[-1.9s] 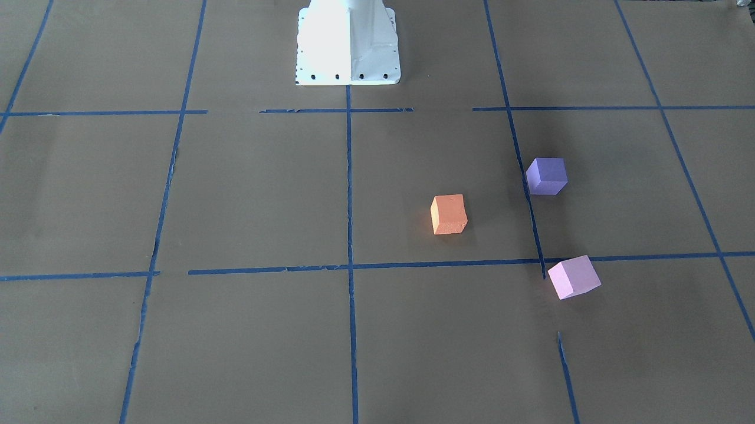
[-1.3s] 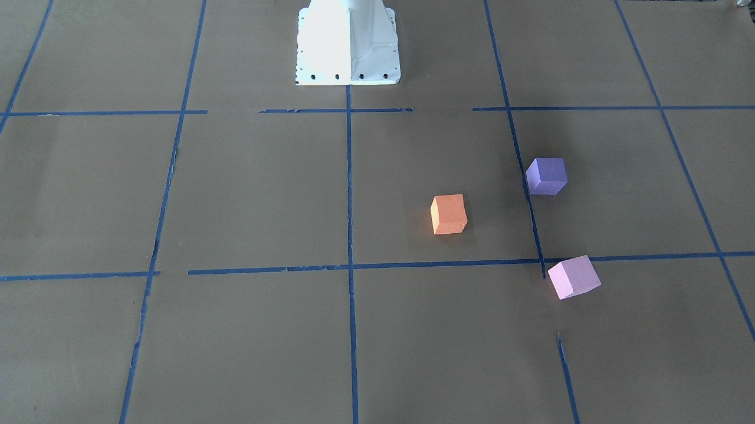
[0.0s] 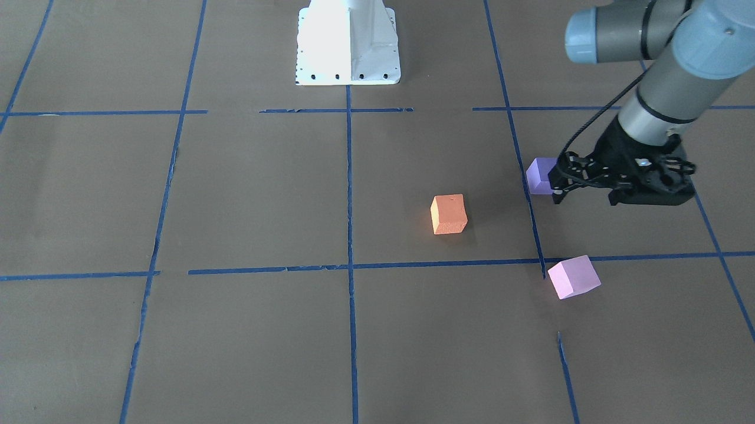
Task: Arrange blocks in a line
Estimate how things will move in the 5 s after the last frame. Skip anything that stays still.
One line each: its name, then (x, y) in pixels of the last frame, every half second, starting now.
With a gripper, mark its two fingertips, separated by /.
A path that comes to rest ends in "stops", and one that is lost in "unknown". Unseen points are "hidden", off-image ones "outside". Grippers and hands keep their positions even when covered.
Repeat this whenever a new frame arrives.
orange block: (448, 214) (448, 214) (448, 214) (448, 215) (447, 215) (452, 215) (485, 214) (519, 213) (547, 212) (552, 214) (556, 216)
robot's left gripper: (612, 202)/(560, 200) (524, 200)/(480, 202) (487, 203)/(445, 208) (475, 208)/(435, 212) (468, 214)/(429, 218) (457, 217)/(433, 219) (473, 211)/(449, 213) (530, 219)/(506, 222) (561, 211)/(538, 213) (565, 213)/(543, 215) (566, 217)/(544, 219)

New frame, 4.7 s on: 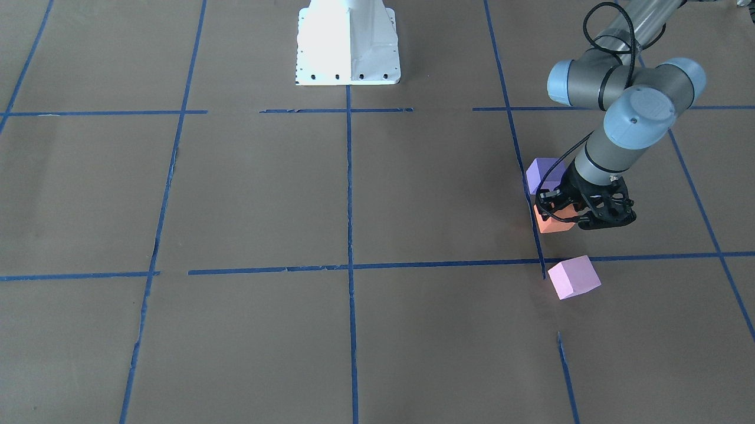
robot's left gripper: (565, 215)/(543, 218) (567, 218)/(545, 220) (569, 221)/(546, 222) (581, 219)/(541, 221) (598, 220)/(555, 222) (688, 204)/(634, 203) outside/(754, 189) outside outside stops

